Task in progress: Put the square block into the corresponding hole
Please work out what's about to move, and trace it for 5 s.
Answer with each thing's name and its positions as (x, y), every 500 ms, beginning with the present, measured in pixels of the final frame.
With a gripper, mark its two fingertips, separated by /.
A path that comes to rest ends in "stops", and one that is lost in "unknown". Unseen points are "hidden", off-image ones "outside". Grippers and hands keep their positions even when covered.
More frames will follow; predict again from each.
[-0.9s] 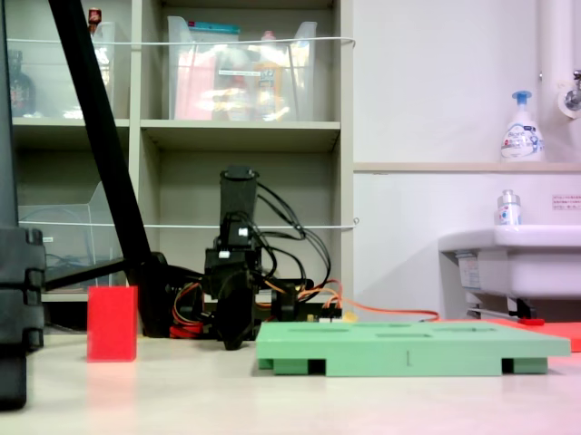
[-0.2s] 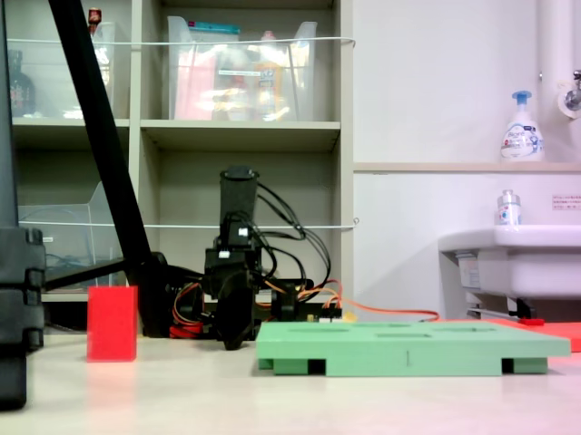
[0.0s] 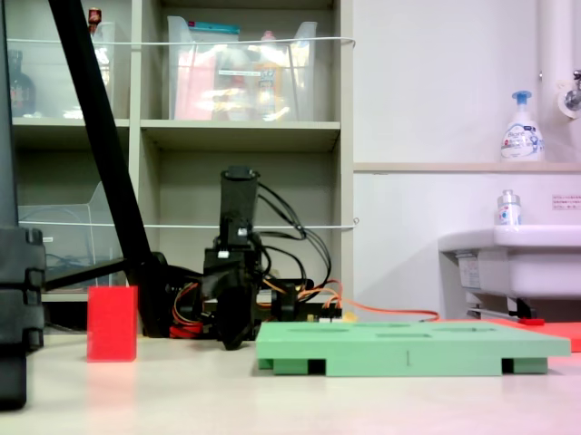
red square block: (112, 324) (112, 324) (112, 324) (112, 324) (113, 324) (118, 324) (128, 323) (152, 311) (235, 266) (336, 264) (383, 287)
black robot gripper: (230, 348)/(234, 346) (177, 279)/(225, 293) (139, 215)/(206, 241) (89, 235)/(188, 270) (44, 296)/(170, 324) (76, 316)/(158, 324) (97, 322)/(160, 324) (127, 302)/(183, 311) (212, 256)/(266, 261) (307, 258)/(366, 254) (351, 283)/(411, 275)

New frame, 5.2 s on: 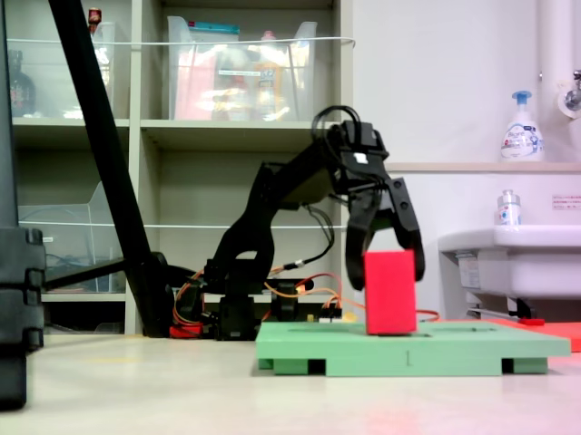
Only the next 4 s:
red square block: (390, 293) (401, 296) (400, 297) (402, 320) (401, 327) stops
black robot gripper: (358, 289)/(418, 280) (368, 292)/(430, 281) (366, 293)/(428, 282) (369, 315)/(431, 305) (344, 329)/(434, 326) (333, 193)/(385, 201) (318, 174)/(324, 171) (272, 261)/(277, 259) (225, 348)/(231, 347)

